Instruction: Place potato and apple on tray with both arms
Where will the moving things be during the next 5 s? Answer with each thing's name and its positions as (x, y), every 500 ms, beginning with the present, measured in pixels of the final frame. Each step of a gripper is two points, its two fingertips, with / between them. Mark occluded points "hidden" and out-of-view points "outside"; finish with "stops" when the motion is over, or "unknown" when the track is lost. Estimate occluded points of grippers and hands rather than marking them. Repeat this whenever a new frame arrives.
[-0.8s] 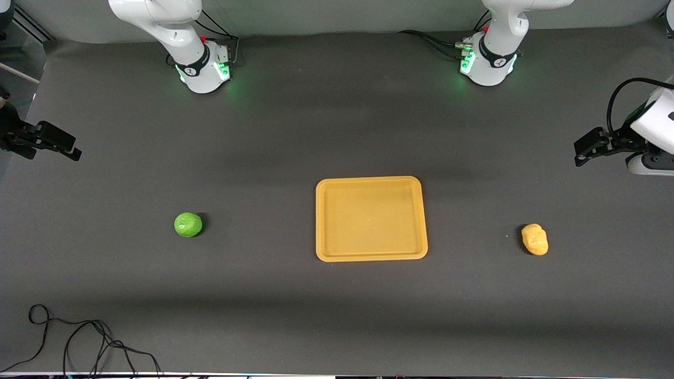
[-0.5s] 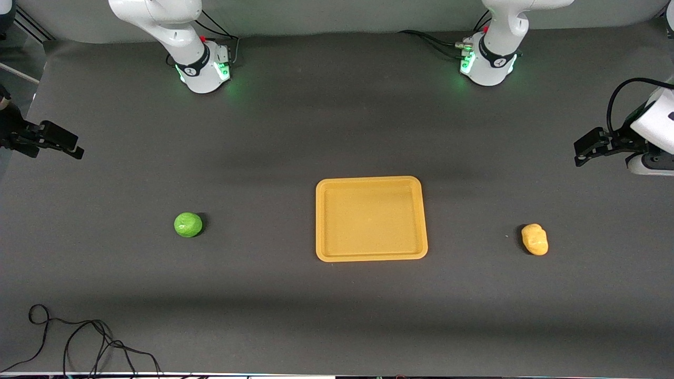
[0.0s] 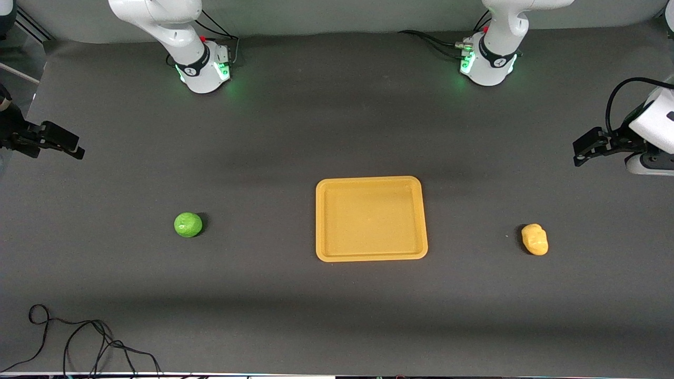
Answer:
green apple: (187, 224) (187, 224) (187, 224) (187, 224) (187, 224) (187, 224) (187, 224) (187, 224) (184, 225) (198, 222) (253, 229)
yellow potato: (535, 239) (535, 239) (535, 239) (535, 239) (535, 239) (535, 239) (539, 235) (546, 229) (484, 214) (416, 213) hidden
robot's left gripper: (578, 163)/(625, 164) (578, 171)/(624, 172) (561, 209)/(602, 210) (539, 228)/(575, 230) (523, 233)/(555, 234) (520, 242)/(549, 242) (525, 243)/(545, 243) (533, 232)/(556, 231) (473, 219)/(496, 216) (407, 214)/(427, 212) (402, 217)/(421, 215)
robot's right gripper: (40, 154)/(82, 156) (49, 157)/(89, 158) (76, 167)/(115, 166) (108, 192)/(142, 192) (142, 204)/(173, 203) (164, 205)/(191, 204) (170, 217)/(198, 214) (170, 222)/(197, 222) (172, 225)/(192, 225) (184, 220)/(206, 221) (239, 227)/(263, 228)

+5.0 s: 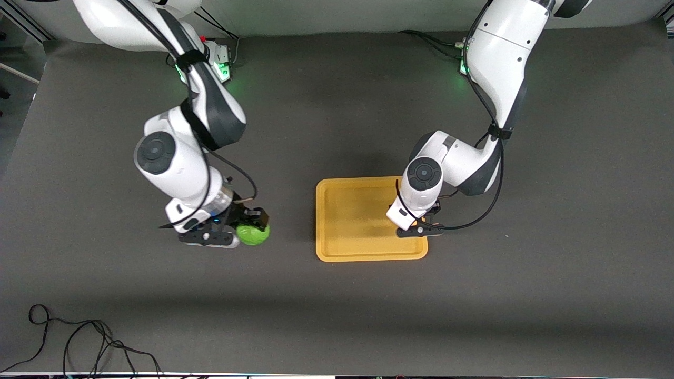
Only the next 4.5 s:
green apple: (253, 230) (291, 226) (329, 222) (344, 221) (351, 220) (358, 219) stops
robot's left gripper: (402, 217)/(421, 215) (395, 217)/(423, 214) (412, 227)/(442, 224) (486, 235)/(522, 233) (546, 228)/(585, 229) (568, 226)/(609, 229) (581, 213)/(625, 214) (593, 189)/(639, 190) stops
robot's right gripper: (239, 227)/(262, 228) (275, 232)/(298, 233) (310, 223)/(333, 224) (349, 211)/(370, 211) (348, 216)/(369, 216) (347, 217)/(371, 217) (319, 227)/(351, 229) (192, 217)/(229, 218) (101, 178)/(139, 184) (59, 145)/(98, 148)

